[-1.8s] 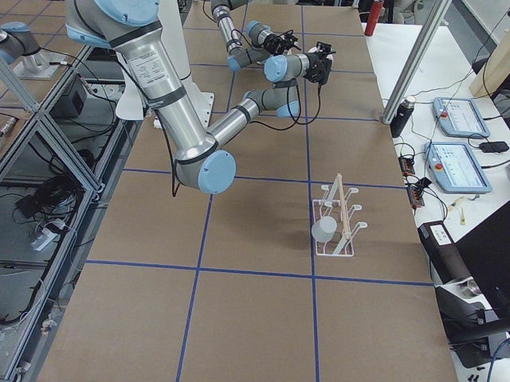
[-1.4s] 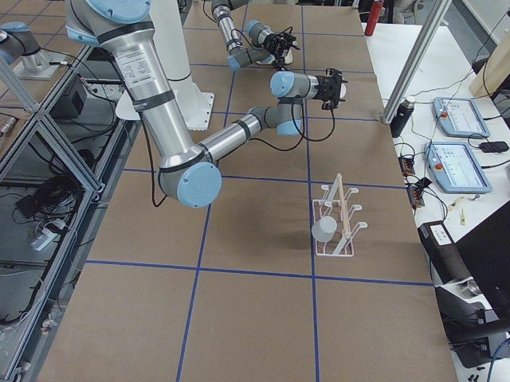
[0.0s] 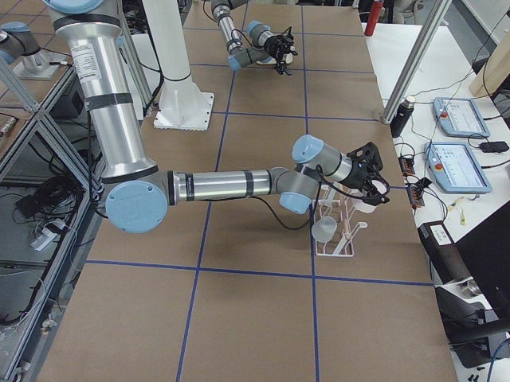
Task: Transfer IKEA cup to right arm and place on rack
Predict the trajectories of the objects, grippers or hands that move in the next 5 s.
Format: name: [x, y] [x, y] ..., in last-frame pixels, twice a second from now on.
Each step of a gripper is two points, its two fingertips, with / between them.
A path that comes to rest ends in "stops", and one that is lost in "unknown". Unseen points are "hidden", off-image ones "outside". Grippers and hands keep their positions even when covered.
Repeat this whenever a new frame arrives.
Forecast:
pale pink cup: [369, 200] [369, 206] [369, 213] [369, 220] [365, 224] [361, 227] stops
robot's left gripper: [291, 74]/[296, 56] [290, 74]/[295, 56] [290, 75]/[295, 57] [290, 75]/[295, 57] [290, 75]/[295, 57] [290, 75]/[295, 57] [288, 67]/[291, 51] [286, 52]/[288, 43] [288, 36]/[285, 36] [291, 30]/[285, 35] [292, 35]/[285, 42]
robot's right gripper: [383, 184]/[387, 200] [386, 195]/[390, 210] [387, 201]/[391, 216] [382, 208]/[386, 224] [378, 212]/[382, 228] [375, 203]/[381, 227] [374, 183]/[381, 209] [364, 147]/[366, 173] [344, 117]/[343, 143] [333, 104]/[331, 127] [325, 100]/[324, 122]

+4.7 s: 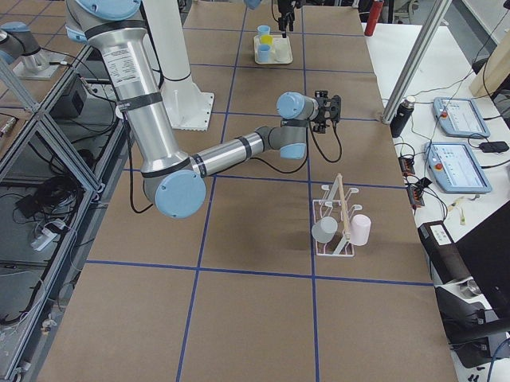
cream white cup: [281, 53] [281, 53] [281, 53] [281, 53] [281, 53] [281, 53] [281, 53] [281, 53] [291, 47] [302, 40] [313, 34]
robot's left gripper: [291, 32]/[285, 38] [292, 36]/[285, 43] [293, 38]/[286, 44] [293, 39]/[287, 45] [292, 39]/[286, 46] [290, 41]/[285, 47] [287, 44]/[282, 50] [285, 46]/[282, 49] [287, 43]/[287, 43] [301, 27]/[301, 27] [312, 26]/[312, 26]
robot's right gripper: [329, 102]/[328, 125] [324, 100]/[323, 122] [321, 100]/[320, 122] [321, 101]/[319, 123] [320, 102]/[319, 124] [320, 102]/[319, 124] [320, 102]/[318, 124] [320, 102]/[318, 124] stops

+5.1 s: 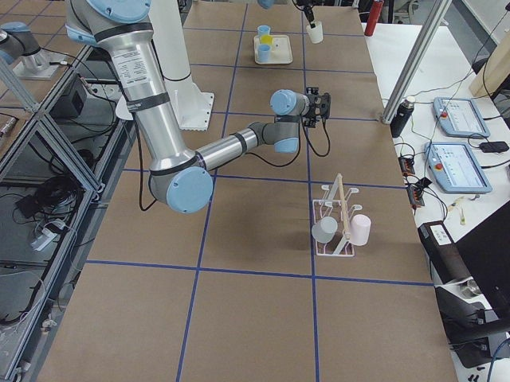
cream white cup: [316, 33] [318, 45] [320, 55] [319, 57] [314, 59] [309, 62] [306, 64] [304, 66] stops
robot's left gripper: [313, 29]/[313, 29] [314, 47]/[314, 47] [316, 57]/[316, 56] [312, 62]/[312, 62] [306, 64]/[306, 64] [300, 68]/[301, 67] [299, 68]/[299, 68] [296, 70]/[296, 70] [294, 72]/[294, 72] [292, 73]/[293, 73] [290, 76]/[293, 71]
robot's right gripper: [319, 97]/[317, 119] [321, 91]/[318, 112] [318, 75]/[314, 97] [312, 62]/[308, 83] [309, 61]/[305, 82] [310, 59]/[306, 80] [310, 58]/[307, 78] stops

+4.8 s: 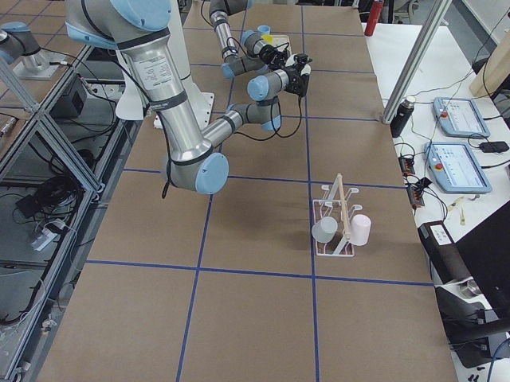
cream white cup: [301, 68] [302, 68] [312, 70] [325, 85] [333, 118] [336, 147] [333, 173] [331, 190] [331, 197] [331, 200] [327, 205]
robot's left gripper: [291, 74]/[292, 73] [286, 79]/[295, 65] [285, 80]/[295, 62] stops
robot's right gripper: [311, 59]/[307, 77] [311, 61]/[308, 75] [320, 61]/[317, 75] [342, 73]/[339, 89] [349, 114]/[348, 130] [346, 147]/[346, 161] [344, 171]/[346, 185] [346, 183]/[347, 197] [345, 189]/[346, 203] [345, 193]/[346, 208] [345, 193]/[346, 208]

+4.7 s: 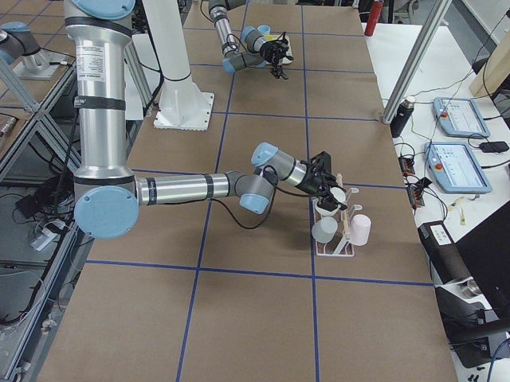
cream white cup: [331, 201] [326, 207] stops
robot's left gripper: [287, 78]/[292, 60] [287, 78]/[292, 60] [288, 77]/[293, 60] [287, 67]/[289, 54] [284, 48]/[284, 44] [282, 30]/[279, 33] [284, 14]/[277, 21] [286, 12]/[277, 20] [281, 12]/[273, 20] [277, 14]/[268, 22] [274, 17]/[266, 24]
robot's right gripper: [345, 193]/[346, 208] [344, 190]/[345, 209] [341, 182]/[343, 203] [336, 167]/[340, 189] [333, 143]/[335, 167] [330, 115]/[329, 139] [324, 101]/[322, 125] [317, 93]/[315, 115] [315, 88]/[313, 111] stops

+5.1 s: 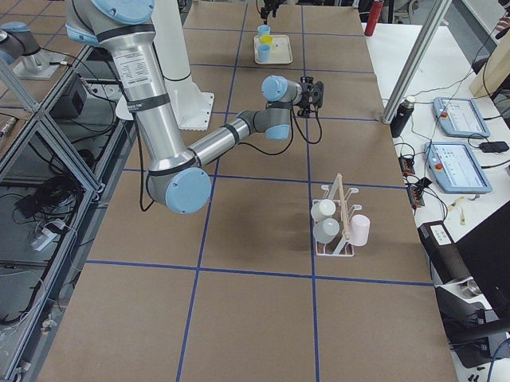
light blue cup: [264, 33] [264, 33] [264, 33] [264, 33] [268, 31] [275, 26] [299, 20] [321, 18] [324, 35] stops
robot's left gripper: [274, 18]/[265, 24] [272, 21]/[265, 27] [271, 24]/[266, 28] [270, 27]/[265, 30] [268, 29]/[267, 30] [278, 21]/[278, 21] [306, 7]/[306, 8] [319, 14]/[319, 14] [319, 34]/[319, 34] [317, 43]/[317, 42] [320, 41]/[321, 40]
robot's right gripper: [315, 88]/[312, 110] [315, 89]/[312, 111] [315, 89]/[312, 111] [315, 88]/[312, 110] [315, 88]/[312, 110] [315, 87]/[312, 109] [315, 87]/[313, 109] [315, 87]/[313, 109] [317, 83]/[314, 105] [323, 62]/[317, 85] [317, 42]/[311, 64]

